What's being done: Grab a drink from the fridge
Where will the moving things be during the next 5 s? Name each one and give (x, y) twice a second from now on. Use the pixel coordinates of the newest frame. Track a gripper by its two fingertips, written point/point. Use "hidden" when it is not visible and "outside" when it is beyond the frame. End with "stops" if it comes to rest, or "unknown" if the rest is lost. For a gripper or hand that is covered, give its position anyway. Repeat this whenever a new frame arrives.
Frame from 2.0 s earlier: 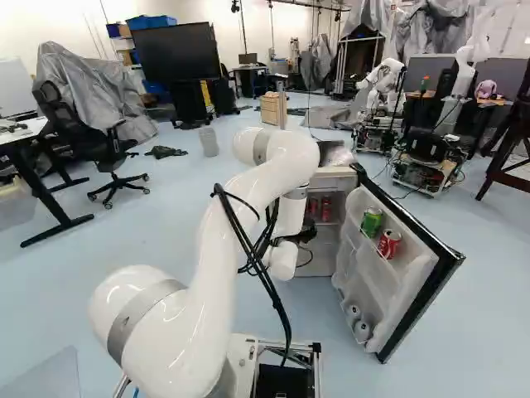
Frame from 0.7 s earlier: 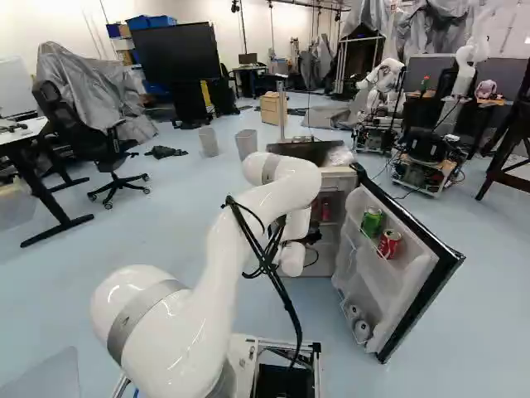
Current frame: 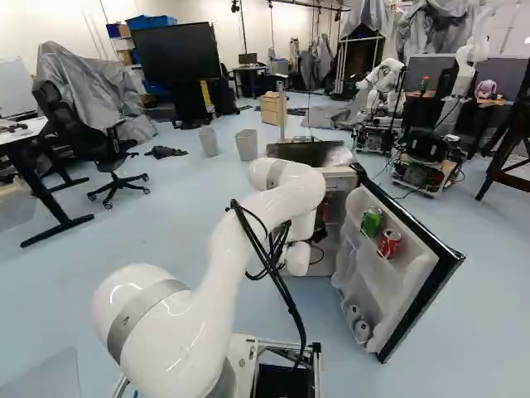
robot gripper: (301, 223)/(325, 225) (306, 221)/(330, 223) (310, 218)/(334, 220) (312, 215)/(336, 217) (314, 214)/(337, 215) (315, 213)/(338, 214) (315, 212)/(338, 213) (315, 211)/(338, 212) (316, 211)/(337, 212) (319, 212)/(333, 213) (320, 212)/(331, 212)

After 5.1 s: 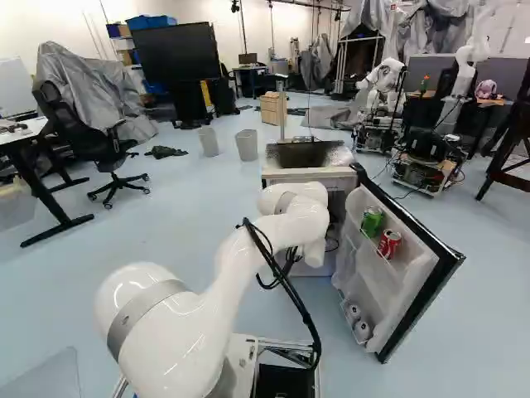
red soda can: hidden hidden hidden hidden hidden (315, 211) (310, 210) (305, 208) (304, 204) (303, 198) (302, 188)
robot gripper: (320, 212)/(331, 212) (320, 211)/(331, 211) (320, 210)/(331, 210) (317, 209)/(329, 209) (313, 209)/(325, 209) (308, 208)/(321, 208) (302, 206)/(315, 206) (296, 203)/(311, 203) (296, 197)/(311, 197) (295, 190)/(311, 190) (294, 182)/(310, 182)

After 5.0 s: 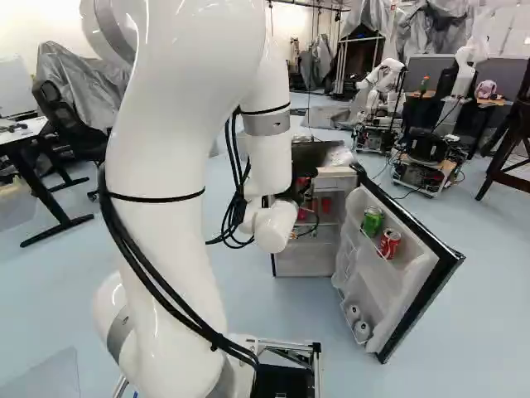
red soda can: (302, 188) (300, 178) (297, 170) (295, 163) (293, 159) (292, 158) (292, 158) (292, 158) (292, 158) (292, 158) hidden
robot gripper: (294, 182)/(310, 182) (291, 172)/(307, 172) (289, 164)/(304, 164) (287, 160)/(302, 160) (286, 158)/(300, 158) (286, 158)/(300, 158) (281, 158)/(304, 158) (277, 160)/(309, 160) (286, 171)/(323, 175) (296, 177)/(335, 181) (310, 179)/(350, 186)

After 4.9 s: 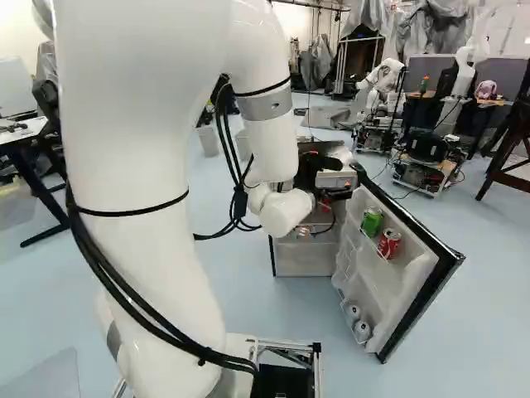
robot gripper: (308, 179)/(348, 185) (326, 181)/(363, 191) (344, 182)/(379, 197) (361, 181)/(396, 200) (373, 179)/(408, 203) (379, 179)/(416, 204) (383, 178)/(421, 203) (378, 179)/(422, 201) (378, 181)/(429, 201) (387, 182)/(436, 203) (397, 181)/(445, 203)

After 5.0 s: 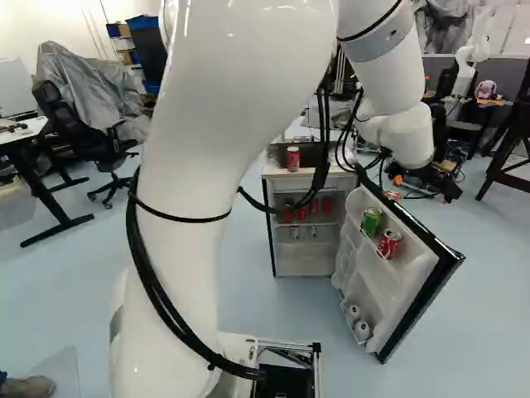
mini fridge door: (390, 262) (390, 262) (390, 262) (390, 262) (390, 262) (390, 262) (389, 262) (379, 265) (368, 265) (360, 265) (356, 265)
robot gripper: (397, 182)/(445, 202) (406, 179)/(448, 206) (402, 185)/(440, 216) (404, 191)/(439, 223) (403, 194)/(437, 227) (401, 197)/(435, 232) (400, 201)/(433, 237) (397, 205)/(431, 244) (390, 208)/(430, 250) (385, 211)/(426, 257) (380, 215)/(423, 263)

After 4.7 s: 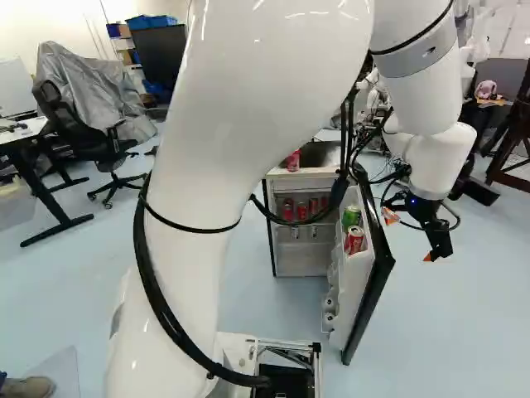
mini fridge door: (358, 265) (355, 265) (348, 263) (341, 261) (336, 259) (333, 256) (329, 254) (327, 252) (324, 250) (322, 246) (320, 242)
robot gripper: (383, 212)/(424, 260) (377, 217)/(422, 266) (370, 223)/(418, 272) (362, 229)/(412, 279) (352, 237)/(406, 285) (342, 243)/(399, 286) (332, 247)/(391, 280) (326, 246)/(381, 268) (318, 242)/(371, 250) (311, 232)/(360, 229) (303, 222)/(348, 213)

